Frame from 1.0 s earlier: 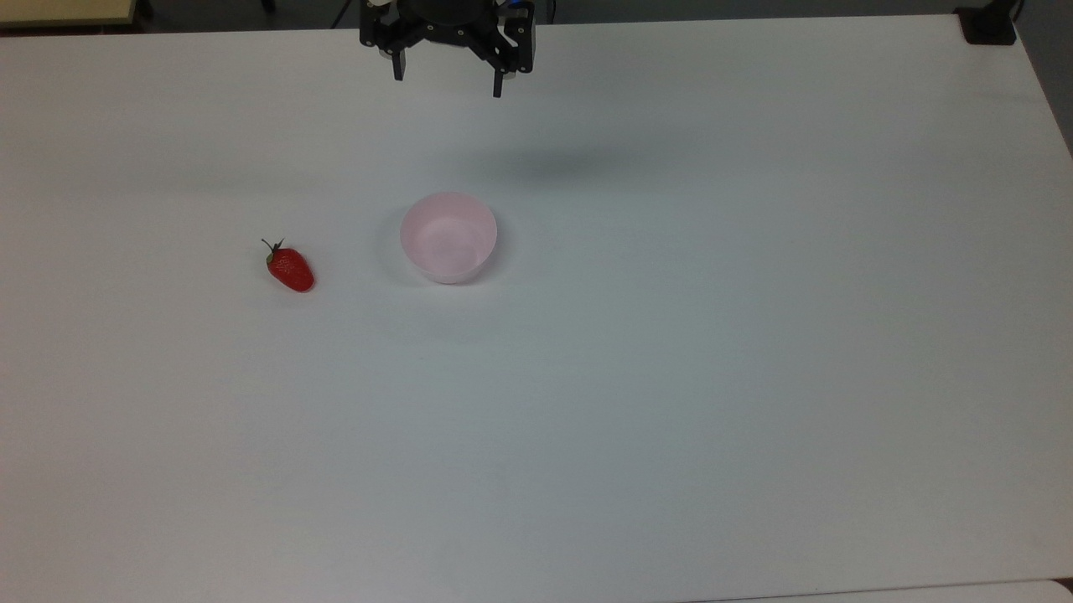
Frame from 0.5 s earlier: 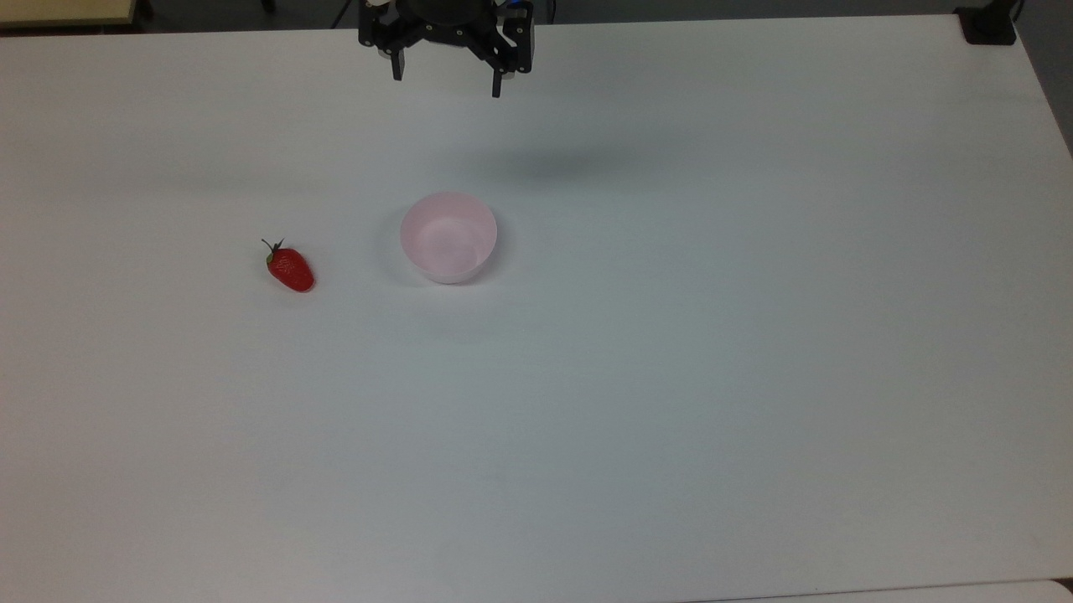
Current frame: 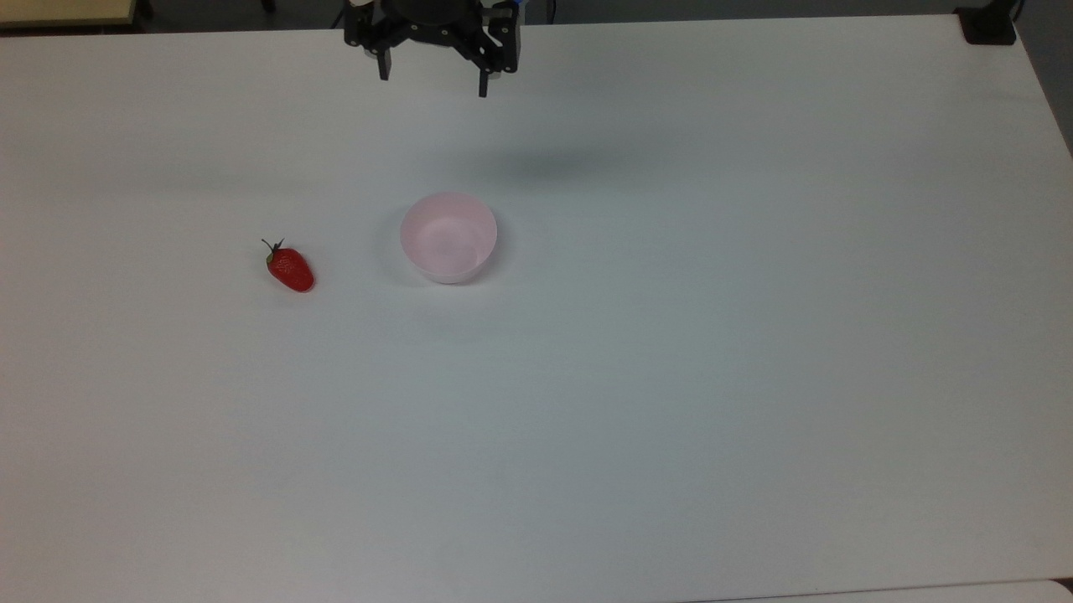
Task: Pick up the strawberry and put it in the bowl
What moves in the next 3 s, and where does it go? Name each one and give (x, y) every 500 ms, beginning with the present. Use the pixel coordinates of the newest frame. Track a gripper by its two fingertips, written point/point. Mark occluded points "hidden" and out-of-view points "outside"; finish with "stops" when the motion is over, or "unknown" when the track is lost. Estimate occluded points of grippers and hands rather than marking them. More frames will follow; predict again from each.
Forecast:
red strawberry: (290, 268) (290, 268) (290, 268) (290, 268) (291, 269) (309, 250) (386, 231)
gripper: (386, 73)/(474, 90) (280, 96)/(370, 101) (225, 186)/(306, 171) (240, 241)/(312, 219) (270, 264)/(306, 251) (275, 258)/(308, 246) (371, 221)/(406, 211)

